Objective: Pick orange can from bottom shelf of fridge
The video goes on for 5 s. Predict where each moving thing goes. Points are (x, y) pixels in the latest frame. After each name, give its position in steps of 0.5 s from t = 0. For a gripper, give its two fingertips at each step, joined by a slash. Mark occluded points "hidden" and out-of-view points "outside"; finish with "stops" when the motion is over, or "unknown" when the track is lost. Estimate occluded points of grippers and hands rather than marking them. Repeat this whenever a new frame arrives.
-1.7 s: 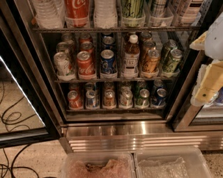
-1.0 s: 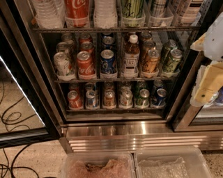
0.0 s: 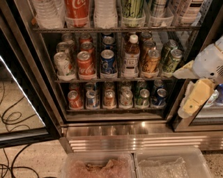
robot gripper: (174, 74)/(181, 116) (168, 80)/(176, 118) (164, 83)/(174, 119) (157, 93)/(173, 127) (150, 111)/(172, 139) (147, 120)/(172, 143) (146, 120)/(164, 142) (146, 121)/(157, 142) (147, 121)/(154, 141) (151, 121)/(150, 143) (153, 121)/(148, 143)

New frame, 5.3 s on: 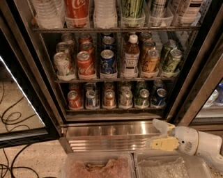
robot gripper: (153, 121)/(146, 143) (155, 119)/(140, 141) (154, 118)/(140, 139) (148, 119)/(142, 139) (138, 120)/(146, 140) (139, 119)/(143, 139) (143, 123)/(141, 139) (143, 119)/(137, 133) (150, 115)/(135, 129) (157, 111)/(131, 127) (160, 108)/(124, 129)

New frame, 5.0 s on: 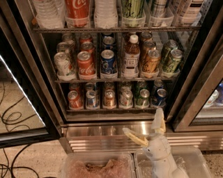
robot gripper: (160, 108)/(124, 129) (159, 107)/(121, 130) (156, 106)/(118, 130) (153, 104)/(115, 129) (148, 102)/(112, 128) (141, 104)/(108, 130) (140, 104)/(107, 129) (135, 100)/(102, 124) (134, 101)/(101, 124) (133, 102)/(99, 123) (131, 100)/(98, 120)

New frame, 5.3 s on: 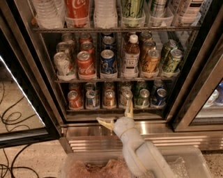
robot gripper: (131, 99)/(97, 119) (131, 99)/(97, 118) (124, 95)/(91, 112) (121, 95)/(93, 111) (120, 95)/(95, 110) (120, 95)/(96, 109) (124, 92)/(95, 108) (120, 91)/(95, 105) (118, 91)/(95, 104) (117, 93)/(94, 105) (115, 94)/(95, 104)

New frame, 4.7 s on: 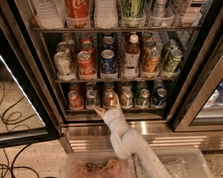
orange can: (109, 98) (108, 98) (106, 98) (105, 98) (106, 98) (105, 98) (105, 97) (105, 98) stops
robot gripper: (116, 94)/(94, 106) (115, 94)/(96, 104) (113, 94)/(97, 102) (111, 94)/(97, 101) (112, 94)/(97, 101) (111, 94)/(98, 100) (105, 100)/(103, 102) (108, 99)/(101, 103) (116, 97)/(94, 108) (121, 95)/(90, 111) (119, 92)/(89, 109)

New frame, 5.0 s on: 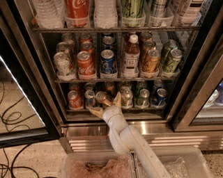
orange can: (105, 99) (104, 99) (104, 98) (104, 97) (105, 97) (105, 97) (105, 97) (105, 97) (106, 97) (107, 99) (109, 103)
robot gripper: (119, 92)/(89, 109) (114, 93)/(93, 103) (112, 92)/(95, 99) (111, 91)/(95, 98) (110, 90)/(95, 97) (110, 90)/(95, 97) (110, 90)/(95, 97) (110, 90)/(96, 97) (111, 90)/(97, 97) (112, 91)/(98, 98) (115, 96)/(100, 103)

